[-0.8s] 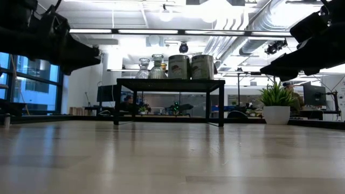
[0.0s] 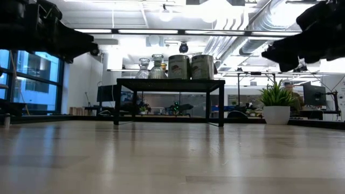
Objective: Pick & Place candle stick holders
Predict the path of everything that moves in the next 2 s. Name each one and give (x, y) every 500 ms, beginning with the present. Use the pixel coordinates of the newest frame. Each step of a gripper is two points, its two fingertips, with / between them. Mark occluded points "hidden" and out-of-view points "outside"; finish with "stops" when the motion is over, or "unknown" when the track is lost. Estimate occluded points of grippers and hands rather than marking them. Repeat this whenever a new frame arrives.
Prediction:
robot's left gripper: (98, 48)/(94, 42) (95, 53)/(91, 48) (92, 43)/(83, 36) (88, 43)/(77, 36) (88, 43)/(77, 36)
robot's right gripper: (272, 46)/(262, 54) (273, 33)/(263, 44) (273, 31)/(262, 40) stops

